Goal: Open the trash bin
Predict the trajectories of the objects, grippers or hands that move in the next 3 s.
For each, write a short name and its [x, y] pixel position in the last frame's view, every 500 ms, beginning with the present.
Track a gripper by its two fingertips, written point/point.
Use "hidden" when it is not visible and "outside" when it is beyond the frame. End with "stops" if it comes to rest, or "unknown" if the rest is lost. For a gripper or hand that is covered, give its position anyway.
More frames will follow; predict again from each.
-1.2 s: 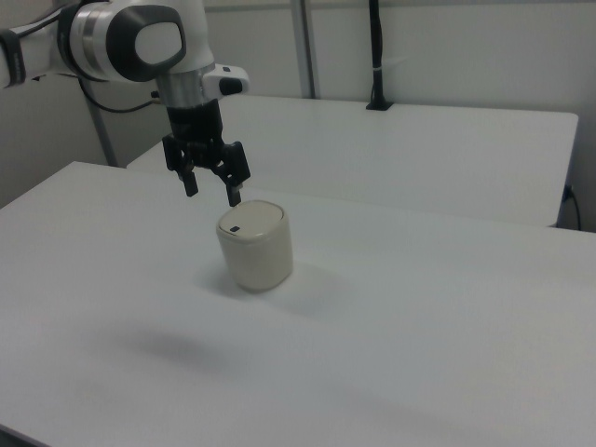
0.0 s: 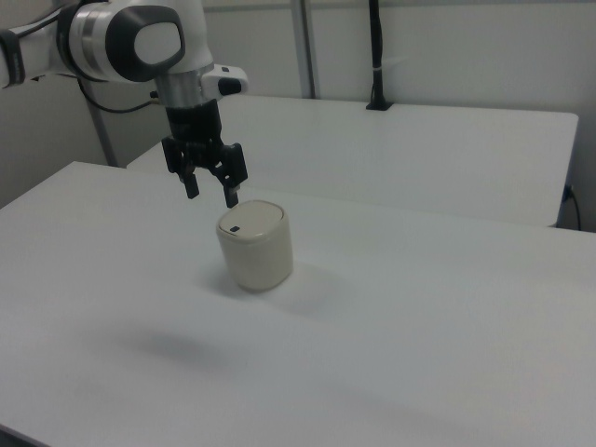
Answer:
cream trash bin lid: [251, 219] [251, 219] [251, 219] [251, 219] [251, 219] [254, 209] [259, 193]
gripper: [232, 204]/[196, 197] [221, 208]/[218, 207] [230, 196]/[230, 196] [235, 216]/[234, 216] [237, 222]/[236, 222] [237, 222]/[237, 222] [222, 198]/[214, 196]

